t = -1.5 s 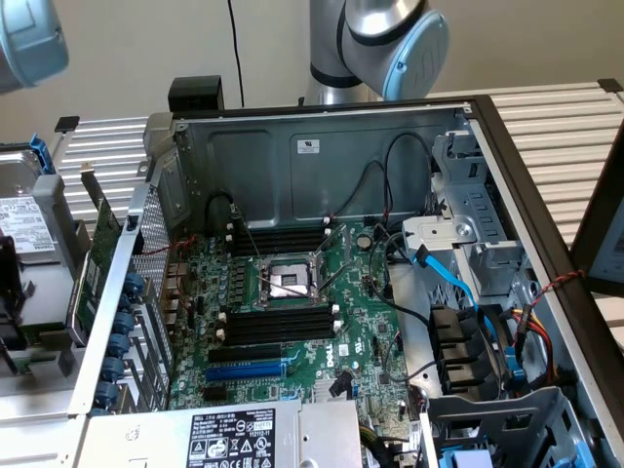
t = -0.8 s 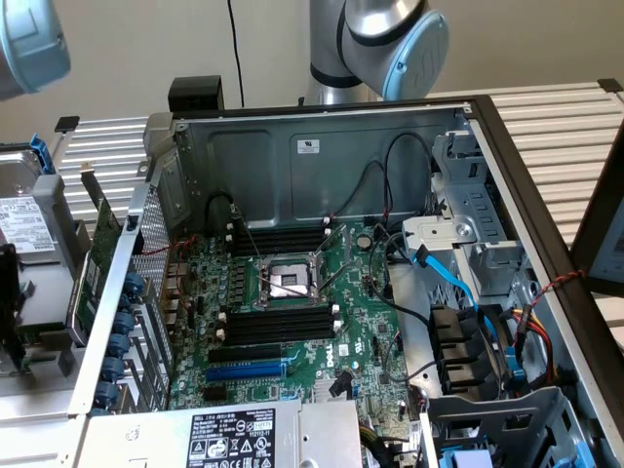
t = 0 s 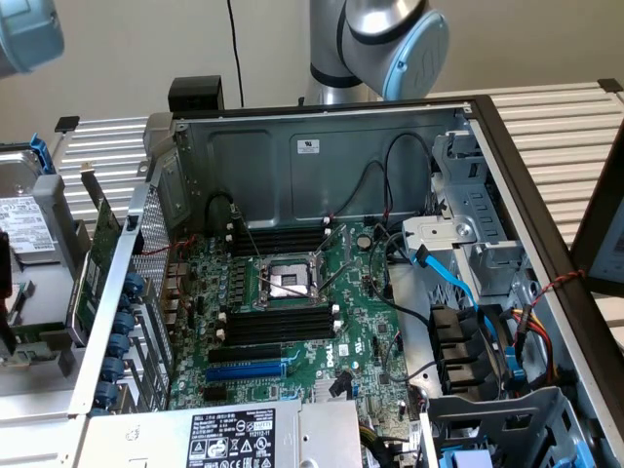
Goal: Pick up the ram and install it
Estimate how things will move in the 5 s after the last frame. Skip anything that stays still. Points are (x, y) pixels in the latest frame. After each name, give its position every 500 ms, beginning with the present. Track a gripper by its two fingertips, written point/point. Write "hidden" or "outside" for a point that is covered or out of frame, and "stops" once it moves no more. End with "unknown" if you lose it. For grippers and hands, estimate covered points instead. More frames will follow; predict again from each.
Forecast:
green RAM stick: (4, 354) (2, 339) (0, 325) (0, 306) (0, 288) (0, 268) (0, 249) (0, 229) (0, 209) (0, 187) (17, 178)
black robot gripper: (10, 357)/(12, 350) outside outside outside outside outside outside outside outside (6, 179)/(9, 174) (25, 175)/(28, 170)

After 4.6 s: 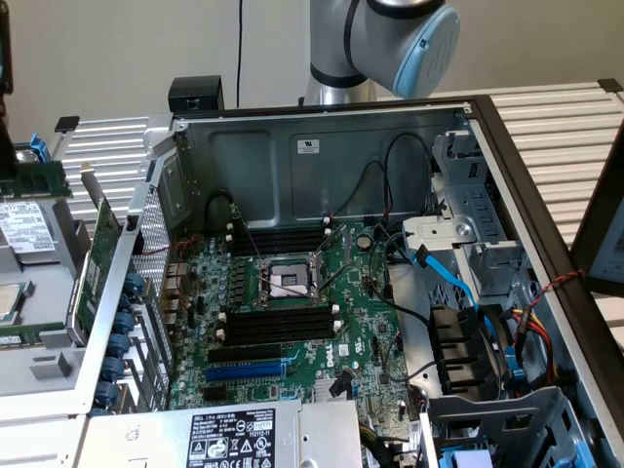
green RAM stick: (0, 182) (21, 177) (43, 173) (64, 168) (85, 163) (112, 161) (140, 161) (166, 161) (192, 160) (212, 156) (228, 151)
black robot gripper: (6, 179)/(9, 174) (30, 175)/(32, 169) (53, 170)/(56, 164) (77, 165)/(80, 159) (101, 160)/(103, 154) (128, 158)/(130, 152) (156, 158)/(158, 152) (184, 157)/(186, 151) (211, 156)/(212, 150) (231, 153)/(232, 147) (246, 147)/(247, 142)

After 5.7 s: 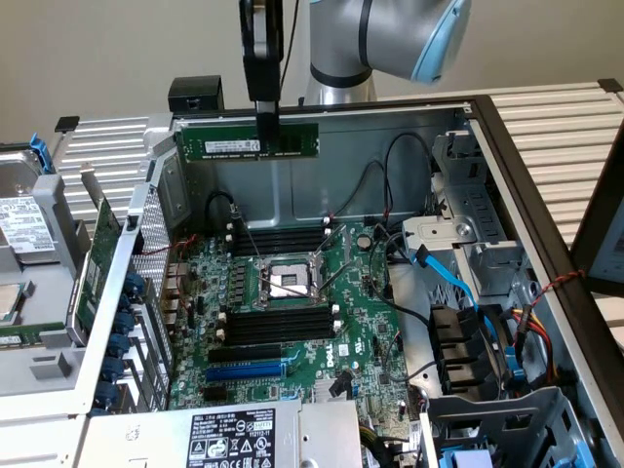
green RAM stick: (251, 142) (260, 142) (270, 141) (279, 140) (289, 139) (291, 139) (289, 141) (286, 143) (283, 151) (279, 159) (276, 167)
black robot gripper: (268, 139)/(269, 135) (278, 139)/(278, 134) (287, 138)/(288, 134) (297, 138)/(297, 133) (306, 137)/(306, 133) (309, 137)/(309, 133) (307, 139)/(307, 134) (302, 140)/(302, 136) (299, 149)/(299, 144) (295, 157)/(295, 152) (292, 165)/(292, 160)

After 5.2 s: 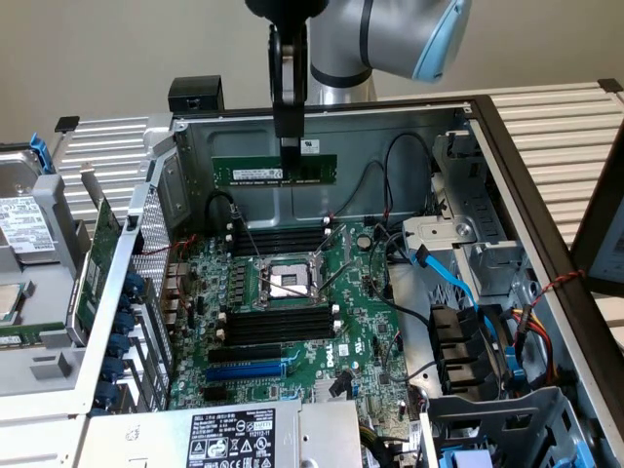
green RAM stick: (275, 171) (275, 177) (275, 184) (273, 192) (270, 200) (268, 208) (268, 216) (269, 225) (270, 236) (271, 247) (273, 259)
black robot gripper: (291, 169)/(291, 164) (291, 175)/(291, 170) (290, 181)/(290, 176) (288, 189)/(288, 184) (285, 197)/(285, 192) (283, 205)/(283, 200) (283, 214)/(283, 209) (284, 223)/(284, 218) (284, 234)/(284, 229) (285, 246)/(285, 241) (287, 258)/(287, 253)

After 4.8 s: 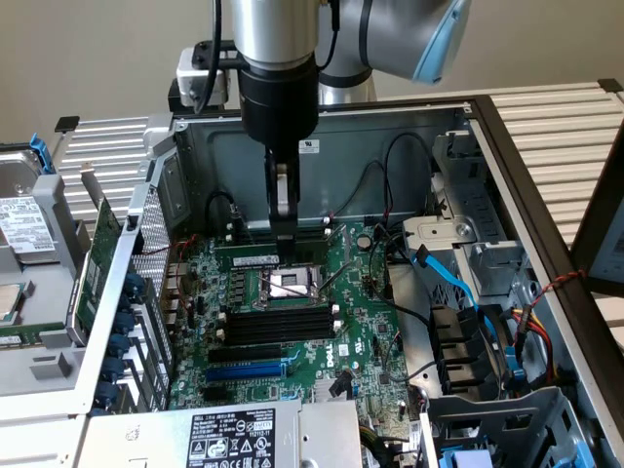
green RAM stick: (272, 255) (273, 264) (275, 270) (275, 274) (275, 276) (276, 279) (276, 281) (276, 284) (277, 287) stops
black robot gripper: (287, 254)/(287, 250) (287, 262)/(287, 257) (288, 268)/(288, 263) (289, 272)/(289, 267) (289, 274)/(289, 269) (289, 277)/(289, 272) (290, 279)/(290, 274) (290, 282)/(290, 277) (290, 285)/(290, 280) stops

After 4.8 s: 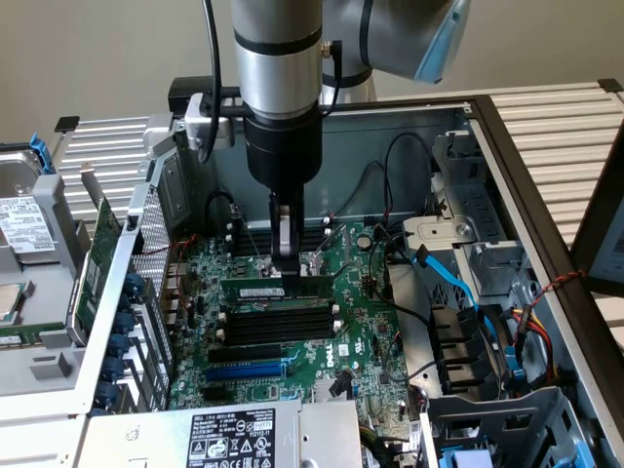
green RAM stick: (278, 290) (278, 290) (278, 291) (278, 294) (278, 296) (279, 298) (279, 301) (279, 303) (279, 305) stops
black robot gripper: (291, 288)/(291, 283) (291, 288)/(291, 283) (292, 290)/(292, 285) (292, 292)/(292, 287) (292, 294)/(292, 289) (292, 296)/(292, 292) (292, 299)/(292, 294) (292, 301)/(292, 296) (292, 303)/(292, 298) stops

